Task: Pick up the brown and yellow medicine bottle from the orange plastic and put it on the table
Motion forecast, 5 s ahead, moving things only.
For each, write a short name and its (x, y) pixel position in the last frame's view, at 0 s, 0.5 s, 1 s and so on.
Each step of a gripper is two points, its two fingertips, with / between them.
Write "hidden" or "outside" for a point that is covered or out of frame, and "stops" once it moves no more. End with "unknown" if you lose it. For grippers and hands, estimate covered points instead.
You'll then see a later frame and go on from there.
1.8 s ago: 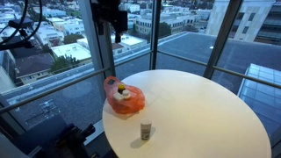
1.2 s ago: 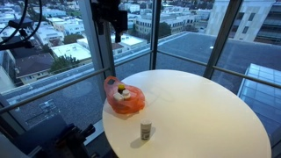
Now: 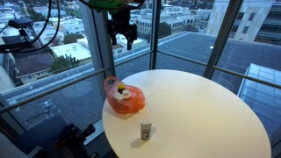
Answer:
gripper: (129, 50)/(115, 46) (132, 63)/(119, 60) (132, 64)/(119, 61) (133, 69)/(121, 66) (132, 78)/(120, 74) (132, 82)/(120, 79) (129, 87)/(117, 83) (128, 87)/(115, 84) stops

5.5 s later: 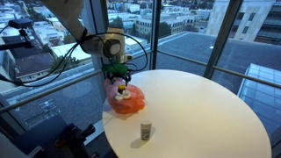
brown and yellow medicine bottle: (122, 93) (122, 93) (122, 93) (122, 92) (123, 87) (128, 78) (143, 76) (151, 87) (154, 99) (157, 106) (157, 112)
gripper: (126, 86)/(113, 84) (126, 87)/(114, 85) (126, 88)/(115, 86) (125, 88)/(118, 88) (127, 83)/(120, 83) (132, 73)/(125, 72) (147, 71)/(140, 69) (156, 81)/(149, 78) (159, 96)/(153, 91) (162, 103)/(156, 98) (163, 108)/(157, 103)

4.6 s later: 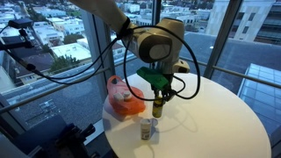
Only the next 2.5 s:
brown and yellow medicine bottle: (158, 107) (157, 113) (157, 115) stops
gripper: (163, 104)/(157, 99) (162, 110)/(157, 105) (162, 113)/(155, 106) (162, 98)/(149, 90) (146, 84)/(134, 76) (131, 73)/(118, 66)

